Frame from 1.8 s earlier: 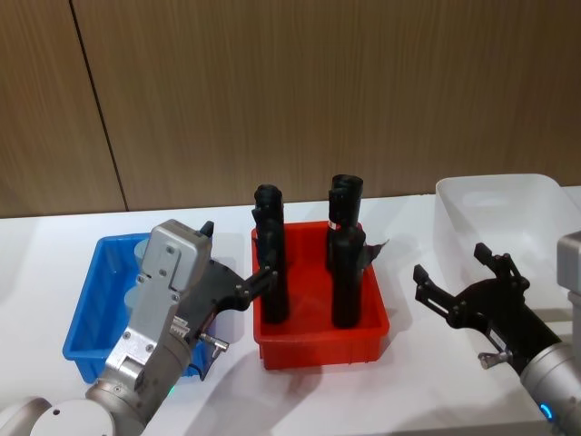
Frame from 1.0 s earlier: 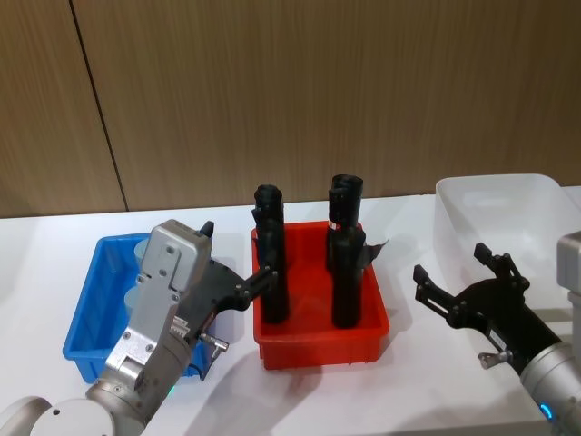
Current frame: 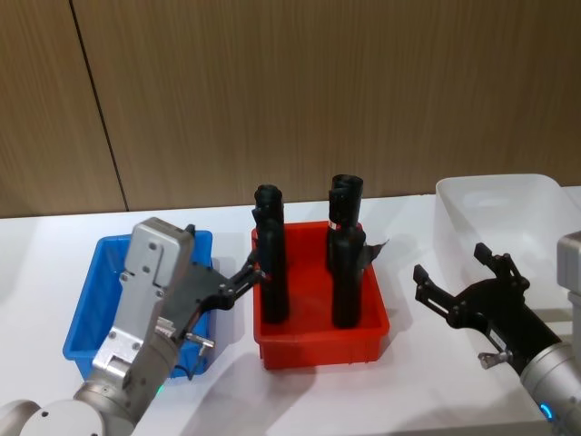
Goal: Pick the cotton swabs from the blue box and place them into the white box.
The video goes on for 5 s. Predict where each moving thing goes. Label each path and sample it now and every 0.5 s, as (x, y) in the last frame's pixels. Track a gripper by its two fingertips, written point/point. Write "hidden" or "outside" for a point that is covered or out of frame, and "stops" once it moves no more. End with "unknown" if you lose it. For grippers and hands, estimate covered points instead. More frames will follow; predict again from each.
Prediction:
cotton swab jar with blue lid: (146, 313) (146, 313) (146, 313) (146, 313) (146, 313) (146, 313) (146, 313) (147, 313) (150, 307) (163, 286) (213, 250)
robot's left gripper: (189, 235)/(249, 258) (159, 249)/(218, 262) (147, 264)/(204, 270) (134, 277)/(189, 277) (118, 294)/(173, 290) (113, 302)/(167, 296) (114, 300)/(167, 295) (120, 301)/(167, 298) (133, 296)/(167, 295) (146, 268)/(181, 270) (192, 222)/(229, 228)

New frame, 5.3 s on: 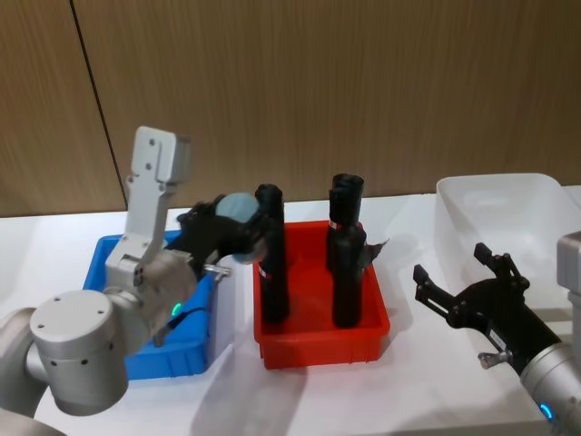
cotton swab jar with blue lid: (243, 228) (301, 218) (342, 211) (369, 199) (378, 193) (380, 191) (381, 190) (381, 190) (381, 190) (379, 192) (375, 195)
robot's left gripper: (228, 205)/(265, 213) (286, 192)/(323, 203) (329, 182)/(366, 196) (355, 168)/(391, 183) (365, 163)/(400, 178) (368, 161)/(403, 177) stops
robot's right gripper: (417, 268)/(476, 247) (417, 268)/(476, 247) (417, 268)/(476, 247) (417, 268)/(476, 247) (416, 268)/(474, 246) (396, 257)/(452, 234) (384, 238)/(437, 215) (373, 226)/(425, 203) (359, 222)/(410, 197) (347, 225)/(396, 195) (350, 222)/(383, 199)

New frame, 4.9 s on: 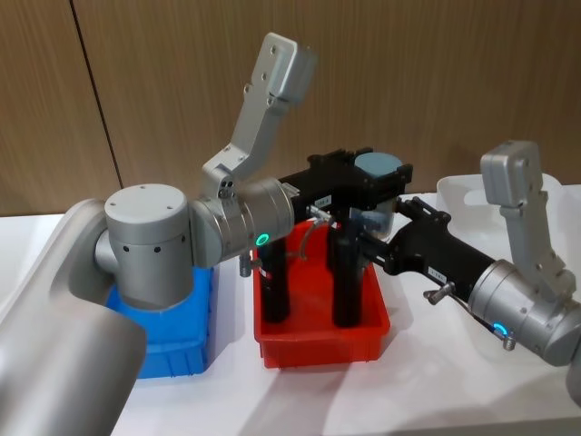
cotton swab jar with blue lid: (375, 195) (375, 195) (374, 194) (377, 198) (407, 211) (460, 213) (510, 215) (529, 287) (537, 300) (545, 313) (545, 316)
robot's left gripper: (369, 160)/(404, 176) (369, 160)/(404, 176) (360, 157)/(412, 181) (360, 157)/(412, 181) (360, 157)/(412, 181) (360, 157)/(412, 181) (360, 157)/(412, 181) (360, 157)/(412, 181) (360, 157)/(412, 181) (360, 157)/(412, 181) (322, 174)/(374, 199)
robot's right gripper: (348, 223)/(385, 198) (350, 221)/(383, 199) (350, 219)/(383, 196) (354, 222)/(386, 201) (383, 234)/(416, 216) (440, 233)/(474, 219) (487, 234)/(522, 223) (510, 249)/(555, 235) (516, 249)/(568, 234) (519, 247)/(570, 233) (495, 252)/(547, 235)

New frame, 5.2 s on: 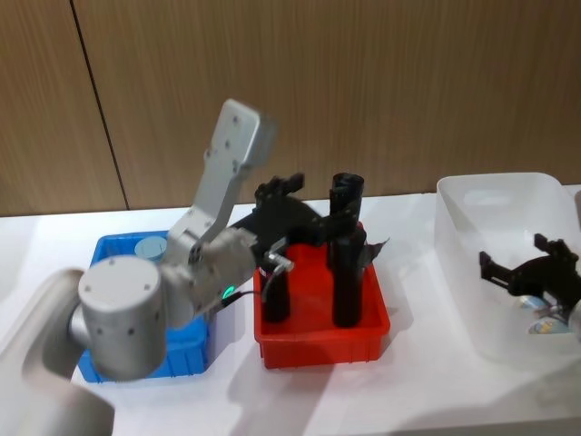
robot's left gripper: (297, 185)/(350, 211) (247, 211)/(303, 238) (211, 231)/(270, 258) stops
robot's right gripper: (480, 255)/(532, 237) (443, 263)/(498, 243) (418, 268)/(476, 247) (417, 268)/(476, 247) (416, 266)/(474, 245) (399, 254)/(450, 229) (375, 242)/(418, 214) (352, 240)/(389, 211) (339, 247)/(371, 218) (331, 251)/(359, 223) (330, 249)/(357, 221)

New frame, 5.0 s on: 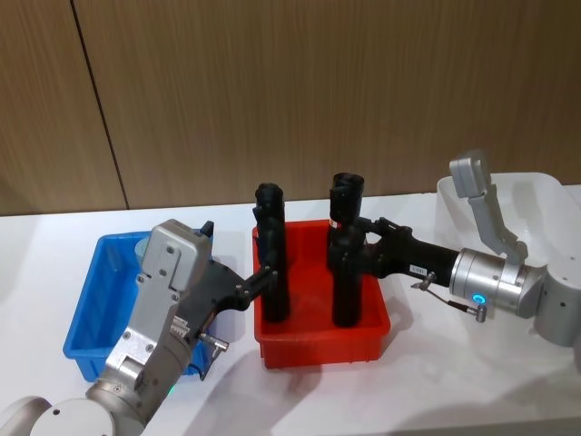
black trash bag roll: (348, 277) (348, 277) (348, 277) (346, 258) (345, 239) (350, 216) (386, 180) (442, 167) (498, 155) (544, 167) (576, 215)
robot's right gripper: (330, 249)/(357, 221) (332, 246)/(359, 219) (328, 250)/(354, 222) (330, 247)/(345, 230) (328, 227)/(342, 210) (338, 182)/(354, 165) (376, 140)/(397, 124) (425, 113)/(452, 100) (483, 100)/(515, 90) (544, 121)/(578, 115) (573, 160)/outside

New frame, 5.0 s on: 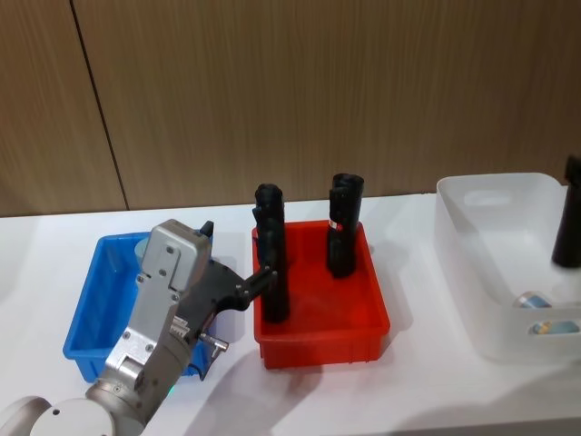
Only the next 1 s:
black trash bag roll: (576, 215) (562, 256) (562, 256)

